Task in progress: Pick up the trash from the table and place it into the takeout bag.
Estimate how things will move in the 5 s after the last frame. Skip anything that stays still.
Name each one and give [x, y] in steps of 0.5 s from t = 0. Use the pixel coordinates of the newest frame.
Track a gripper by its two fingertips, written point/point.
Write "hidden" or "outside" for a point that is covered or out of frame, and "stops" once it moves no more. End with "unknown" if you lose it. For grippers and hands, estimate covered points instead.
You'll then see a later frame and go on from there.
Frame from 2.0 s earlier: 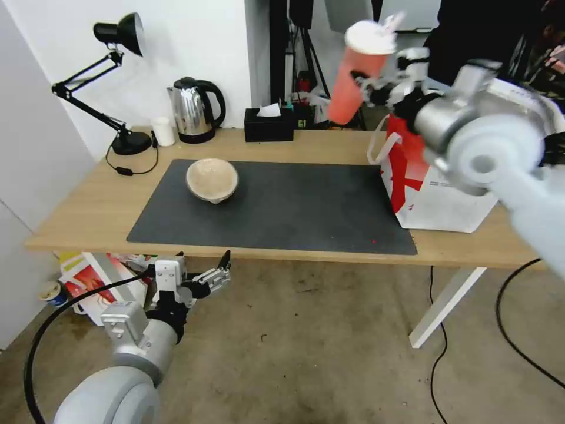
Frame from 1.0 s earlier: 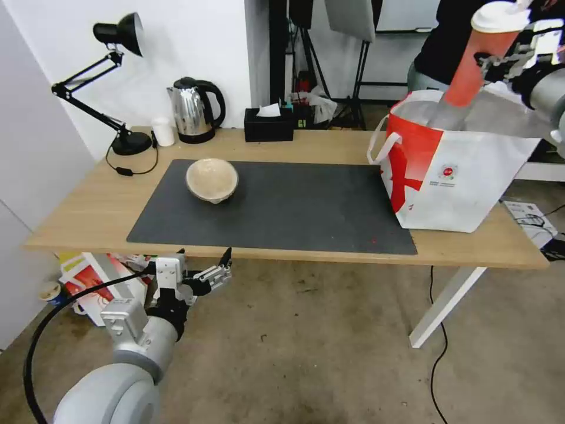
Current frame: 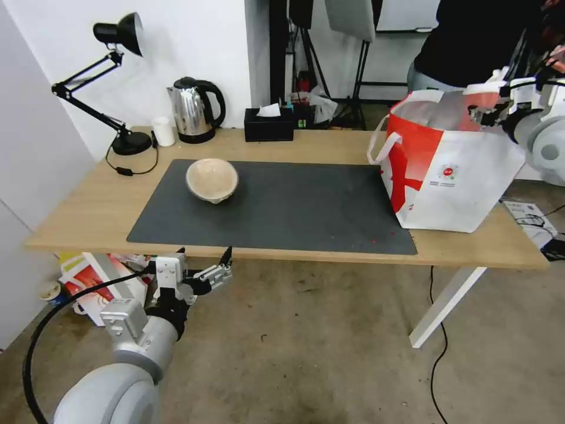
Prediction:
red cup with white lid: [471, 119] [455, 131] [439, 144] [433, 148] stops
robot's left gripper: [186, 250]/[230, 249] [185, 253]/[229, 251] [186, 253]/[230, 251] [186, 254]/[230, 252] [180, 257]/[225, 255] [176, 260]/[221, 257] [173, 261]/[218, 258] stops
robot's right gripper: [494, 105]/[469, 108] [504, 108]/[458, 113] [508, 100]/[460, 106] [491, 51]/[448, 50] [456, 48]/[416, 46] [423, 106]/[375, 108] [422, 179]/[367, 186] [452, 232]/[394, 226] [457, 249]/[398, 243] [443, 263]/[388, 258] [437, 269]/[383, 265]

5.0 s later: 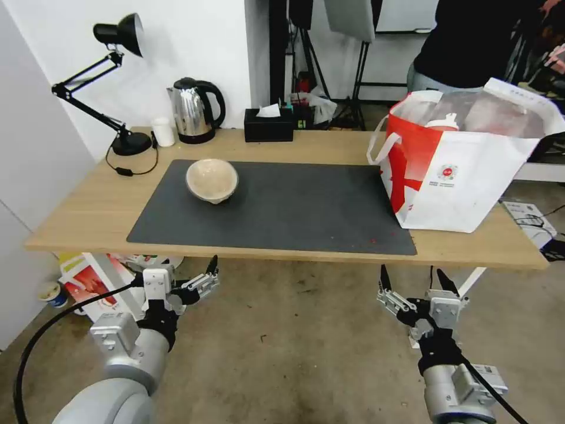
robot's left gripper: [170, 262]/[216, 258] [170, 262]/[215, 258] [169, 262]/[215, 258] [168, 260]/[214, 255] [166, 257]/[212, 253] [164, 244]/[208, 236] [156, 232]/[198, 222] [143, 204]/[175, 183] [164, 191]/[183, 161] [182, 192]/[200, 163] [174, 195]/[195, 167]

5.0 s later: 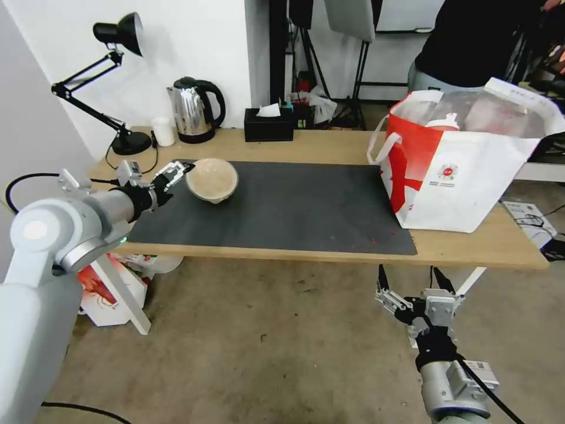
beige paper bowl: [212, 180] [212, 180] [212, 180] [212, 180] [212, 180] [212, 180] [213, 180] [216, 179] [218, 178] [217, 160] [230, 104]
robot's left gripper: [174, 195]/[195, 167] [174, 195]/[195, 167] [177, 192]/[198, 165] [180, 193]/[202, 168] [189, 196]/[211, 173] [198, 196]/[221, 174] [201, 195]/[223, 174] [209, 190]/[221, 179] [210, 186]/[210, 186] [206, 181]/[206, 181] [214, 123]/[214, 123]

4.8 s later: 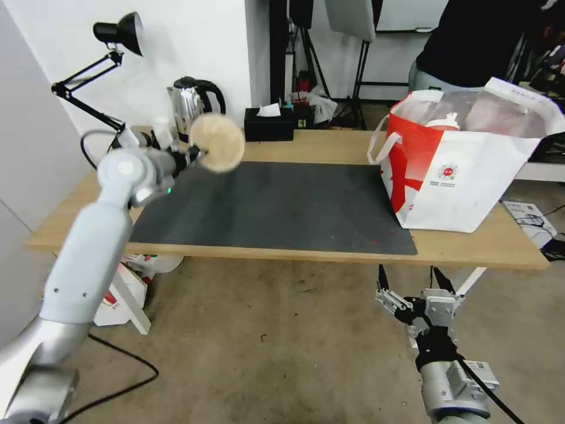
beige paper bowl: [216, 143] [251, 46] [316, 2] [375, 4] [386, 34] [398, 64] [409, 95] [410, 98] [410, 62] [405, 54] [398, 56]
robot's left gripper: [207, 157]/[207, 157] [240, 60]/[240, 60] outside outside [393, 34]/[393, 34] [398, 82]/[398, 82] [388, 103]/[388, 103] [390, 108]/[390, 108] [391, 70]/[391, 70] [375, 60]/[375, 60] [379, 66]/[379, 66]

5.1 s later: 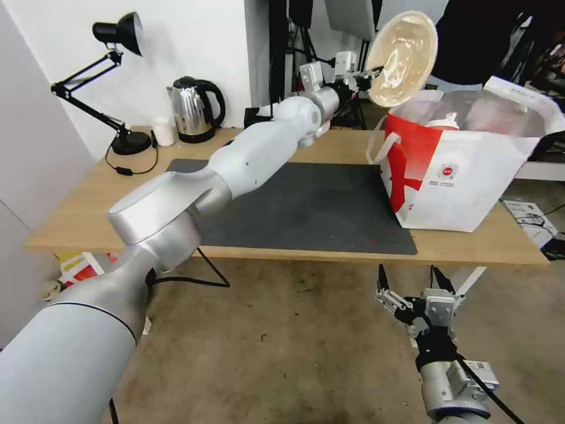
beige paper bowl: [401, 59] [409, 54] [411, 61] [412, 85] [414, 110] [408, 123] [406, 133] [410, 136] hidden hidden hidden
red and white takeout bag: [459, 156] [459, 156] [459, 156] [453, 156] [447, 156] [440, 155] [435, 154] [442, 155] [452, 156] [456, 156] [458, 156]
robot's left gripper: [381, 68]/[381, 68] [387, 64]/[388, 64] [390, 71]/[390, 71] [393, 97]/[393, 97] [395, 115]/[395, 115] [388, 123]/[388, 123] [385, 132]/[390, 134] [380, 131]/[398, 140] [377, 125]/[401, 139] [377, 121]/[401, 135] [361, 52]/[391, 58]

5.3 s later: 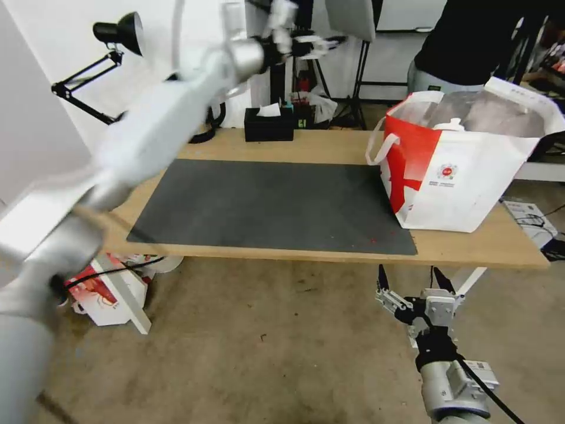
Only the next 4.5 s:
robot's left gripper: [310, 32]/[340, 38] [189, 72]/[226, 82] [136, 151]/[185, 157] [137, 201]/[187, 201] [167, 236]/[214, 236] [186, 260]/[230, 261] [188, 267]/[231, 269] [186, 258]/[229, 260] stops

